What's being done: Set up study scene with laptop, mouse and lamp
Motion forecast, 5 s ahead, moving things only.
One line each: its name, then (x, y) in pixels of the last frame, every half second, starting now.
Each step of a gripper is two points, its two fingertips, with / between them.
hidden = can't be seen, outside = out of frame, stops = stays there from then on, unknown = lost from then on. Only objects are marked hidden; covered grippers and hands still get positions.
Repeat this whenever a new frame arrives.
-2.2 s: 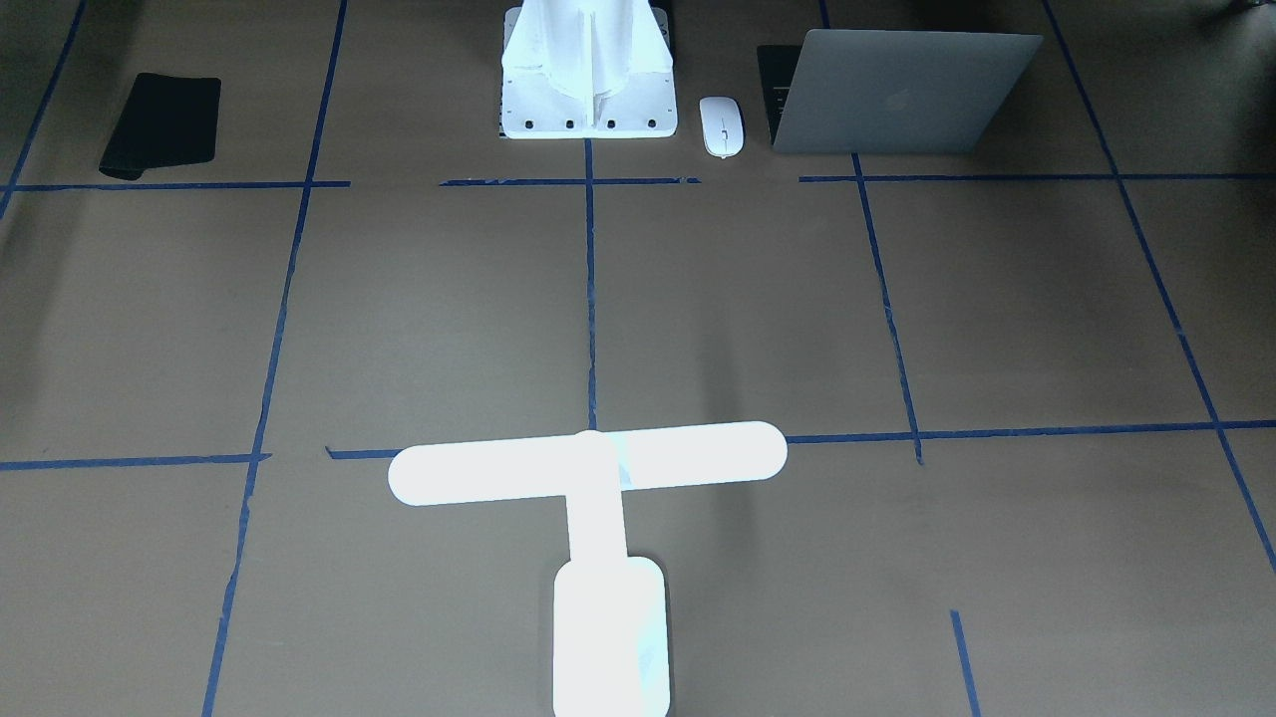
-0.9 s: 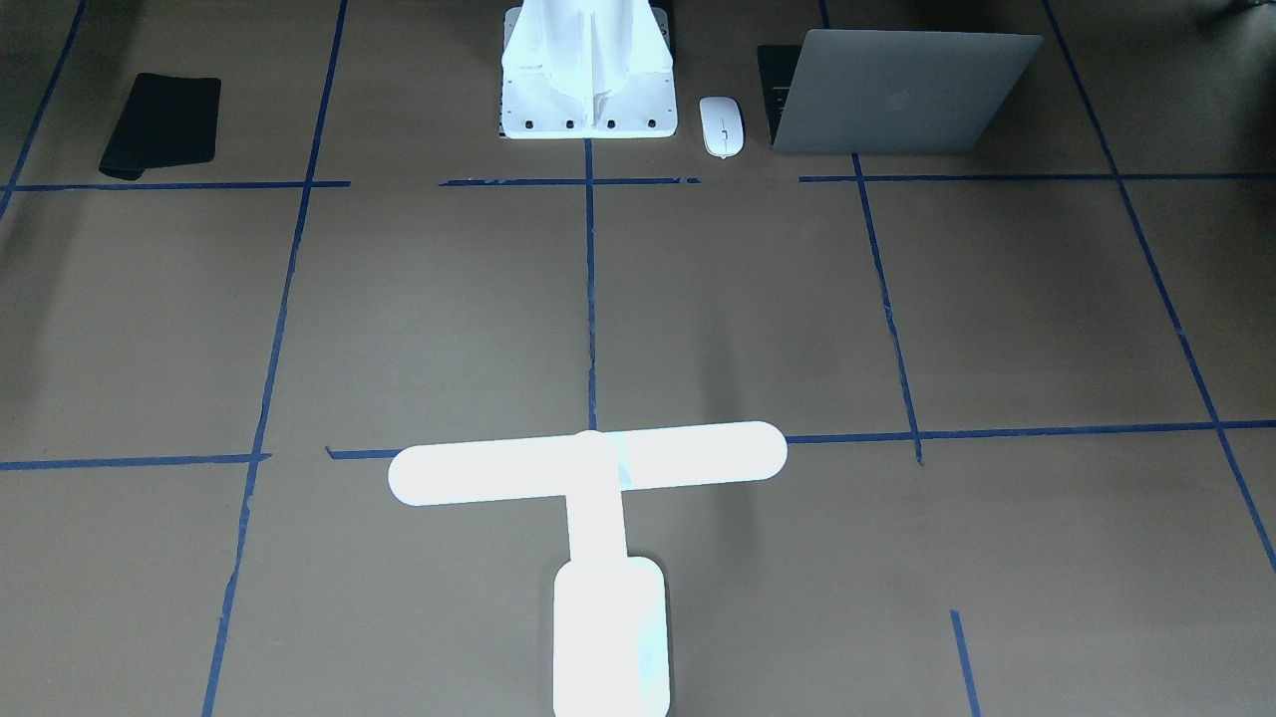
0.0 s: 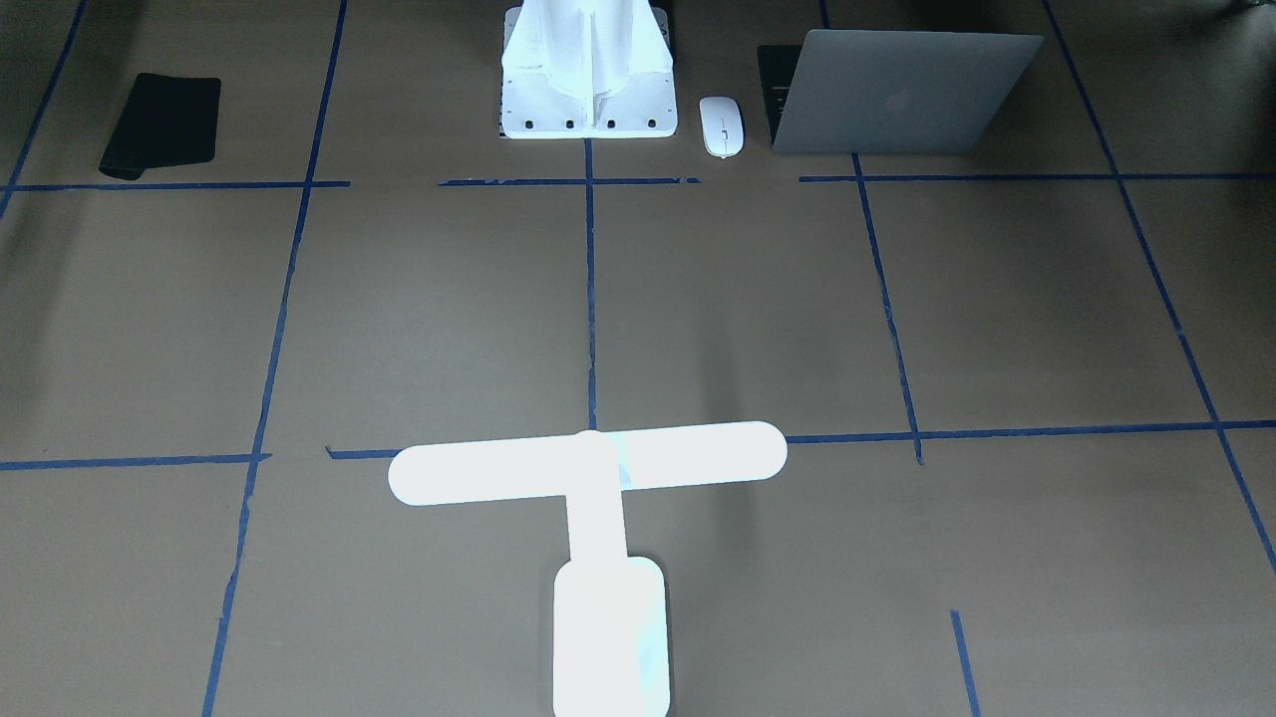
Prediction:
robot's left gripper: outside outside/(1223, 125) (1134, 52)/(1086, 85) (1033, 47)/(1000, 93) (986, 35)/(972, 88) (960, 12)/(958, 67) outside/(943, 47) outside/(933, 50) (909, 19)/(911, 73) (907, 29)/(910, 72) (918, 52)/(918, 56)

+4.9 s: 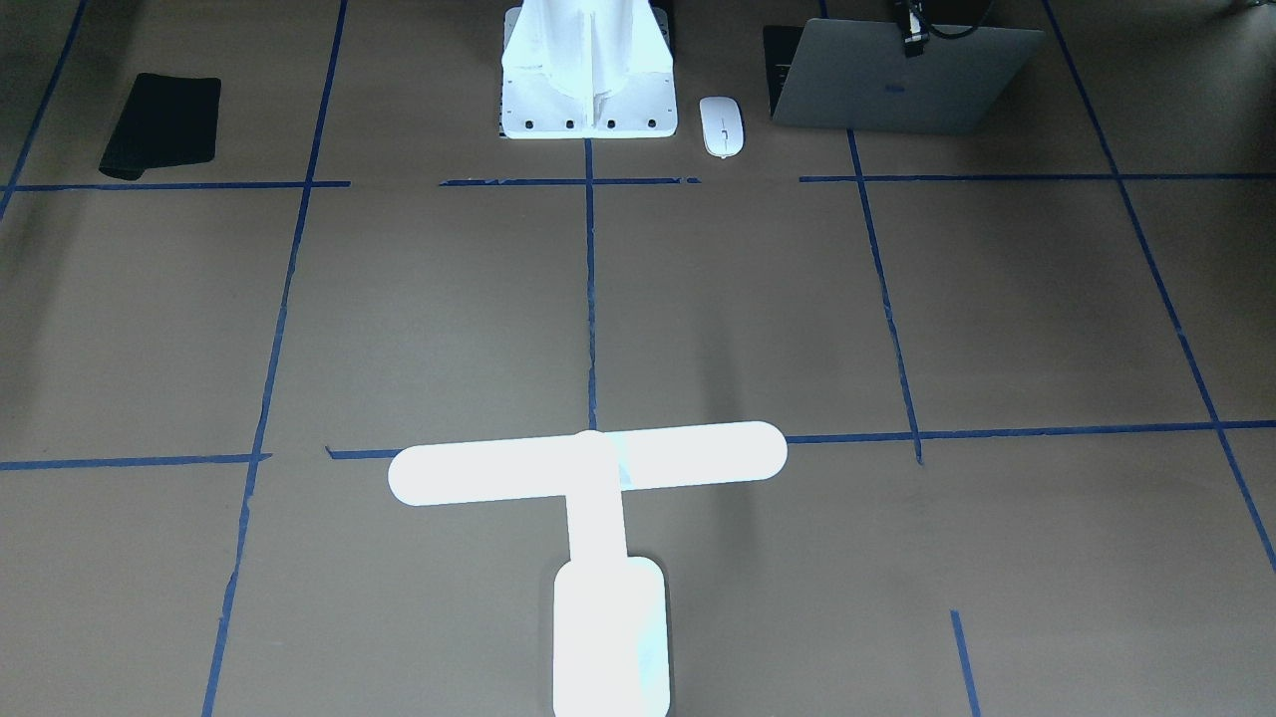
silver laptop: (897, 76) (915, 129) (932, 183) (915, 237) (811, 292) (706, 347) (644, 371) (616, 372) stops
robot's left gripper: (914, 51)/(915, 56) (955, 66)/(956, 69) (985, 128)/(986, 131) (950, 213)/(951, 217) (863, 274)/(864, 278) (718, 332)/(718, 337) (628, 373)/(629, 377) (611, 373)/(612, 380) (606, 336)/(608, 394) (648, 273)/(637, 343) (752, 188)/(716, 241)

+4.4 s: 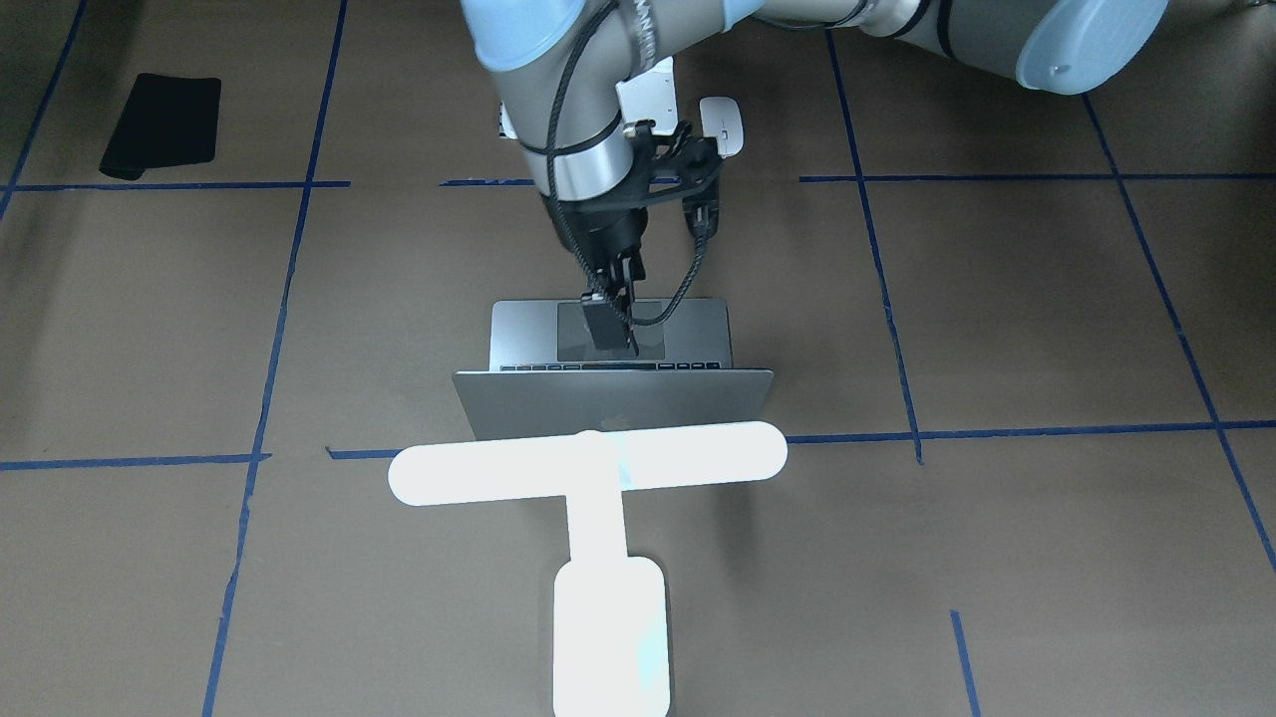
robot's left gripper: (634, 286)/(626, 357) (738, 203)/(707, 260) (771, 146)/(714, 183) (757, 120)/(691, 143) (752, 101)/(683, 114) (747, 97)/(678, 108) (743, 95)/(674, 105) (743, 94)/(673, 103) (744, 92)/(674, 100) (760, 85)/(690, 93) (765, 84)/(696, 93)
robot's right gripper: outside outside outside (101, 197)/(32, 200) (135, 173)/(71, 173) (141, 154)/(78, 150) (143, 138)/(81, 132) (155, 134)/(93, 125) (147, 130)/(87, 122) stops

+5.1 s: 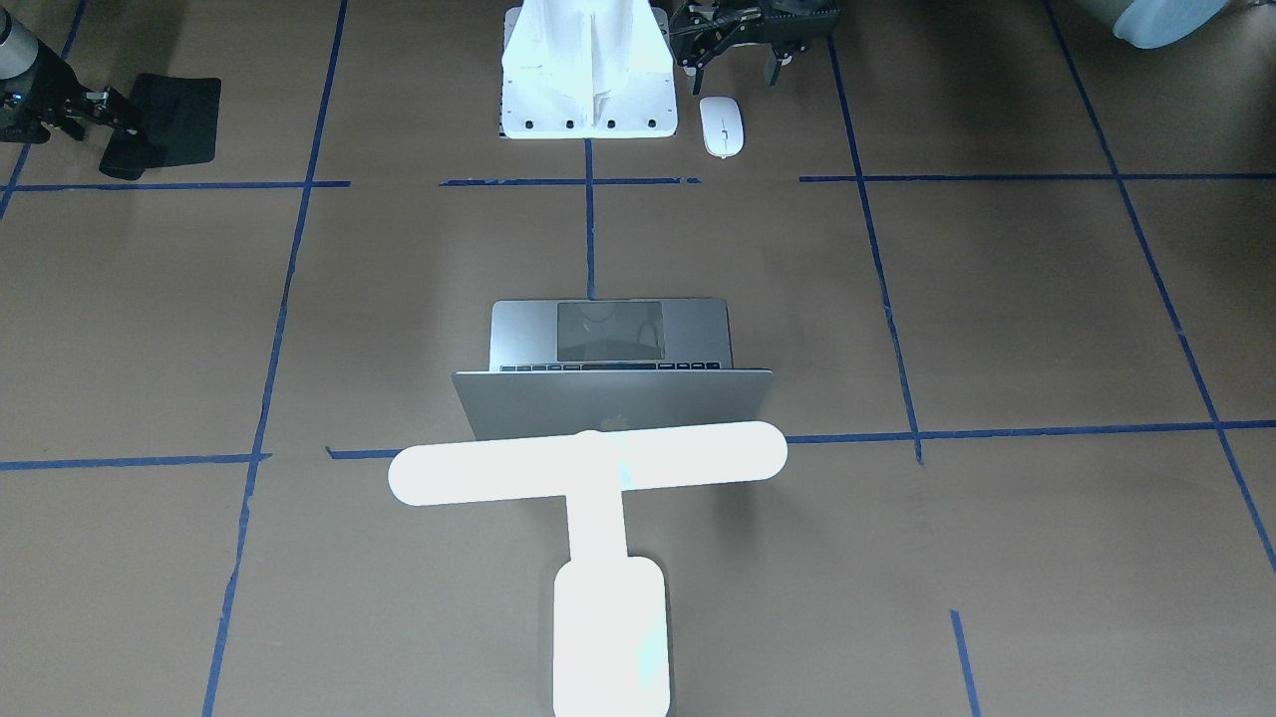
black mouse pad: (163, 123) (163, 123) (163, 122) (174, 125) (211, 140) (248, 154) (311, 199) (371, 241) (421, 294) (439, 332) (429, 354)
robot's right gripper: (143, 126)/(88, 122) (150, 125)/(100, 123) (144, 127)/(116, 126) (137, 123)/(133, 123) (154, 118)/(153, 118) (218, 151)/(217, 151) (291, 204)/(290, 204) (350, 238)/(349, 238) (407, 287)/(406, 287) (421, 341)/(419, 341) (404, 356)/(403, 356)

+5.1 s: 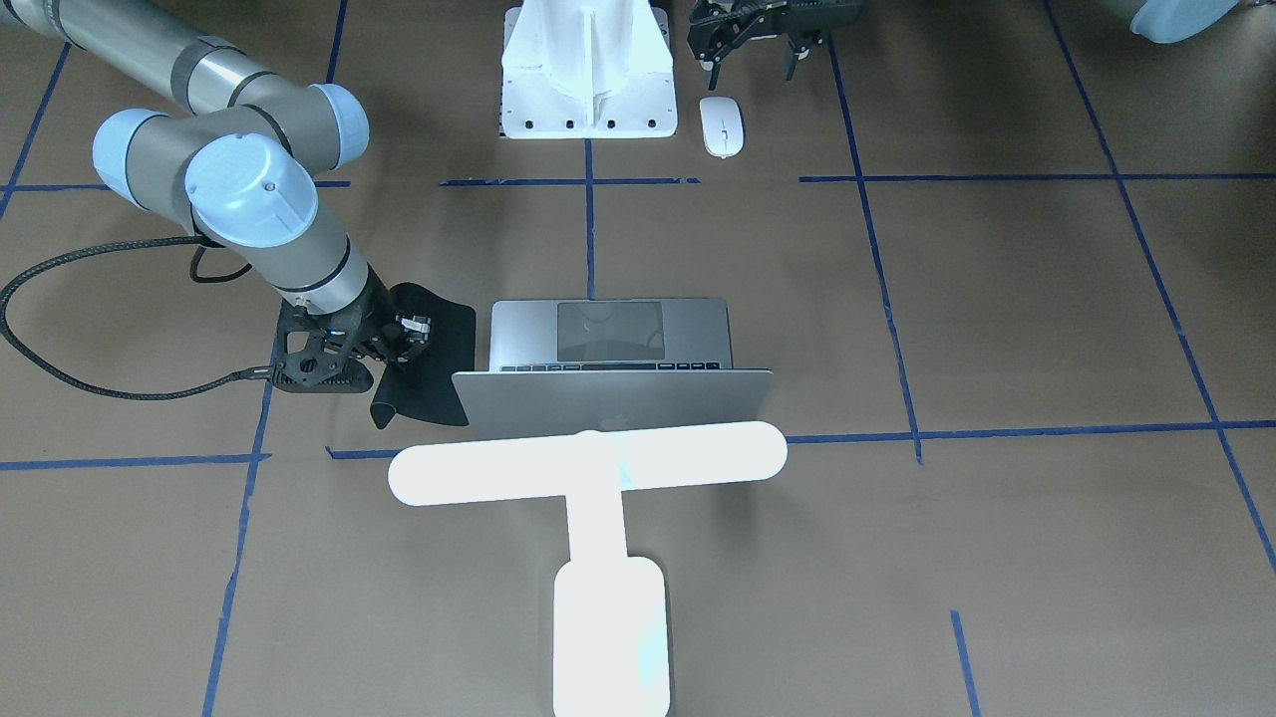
black mouse pad: (427, 358) (413, 368) (399, 378) stops
robot's left gripper: (780, 79)/(710, 88) (789, 84)/(721, 95) (790, 90)/(725, 99) (777, 104)/(716, 111) (751, 130)/(695, 136) (755, 124)/(699, 129) (750, 115)/(694, 119) (748, 115)/(693, 118) (739, 119)/(700, 121) (739, 120)/(702, 123) (736, 106)/(697, 109)
robot's right gripper: (403, 357)/(401, 357) (414, 361)/(379, 360) (378, 365)/(303, 360) (307, 324)/(219, 321) (267, 321)/(175, 320) (261, 320)/(168, 319) (261, 321)/(168, 320) (261, 322)/(168, 320) (256, 321)/(164, 320) (250, 315)/(157, 314) (220, 291)/(128, 292)

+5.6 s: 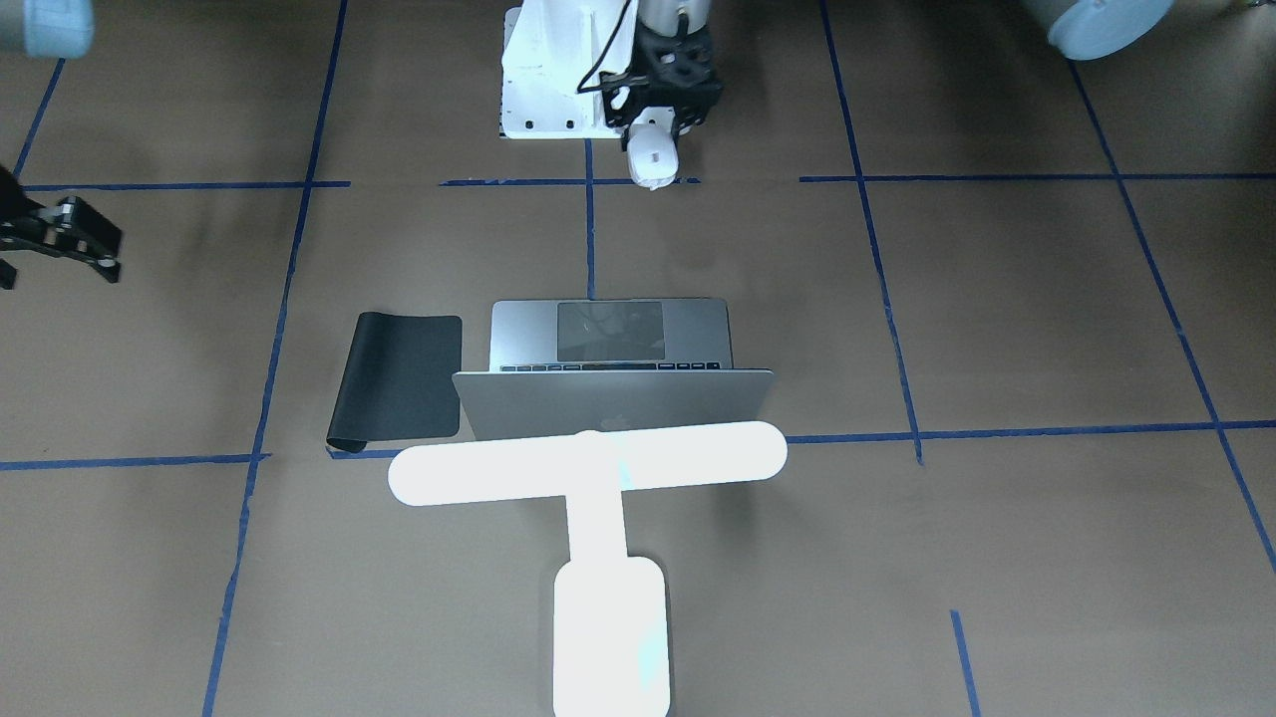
white computer mouse: (652, 153) (544, 205) (442, 262) (414, 325) (412, 353) (411, 370) stops
robot's left gripper: (644, 165)/(601, 165) (535, 218)/(489, 217) (442, 272)/(393, 271) (449, 331)/(401, 329) (445, 352)/(397, 351) (439, 357)/(385, 355) (444, 357)/(370, 353) (480, 356)/(405, 353) (627, 324)/(552, 320) (811, 244)/(733, 236) (1000, 218)/(918, 208)
robot's right gripper: (89, 263)/outside outside outside outside outside outside outside outside outside outside outside

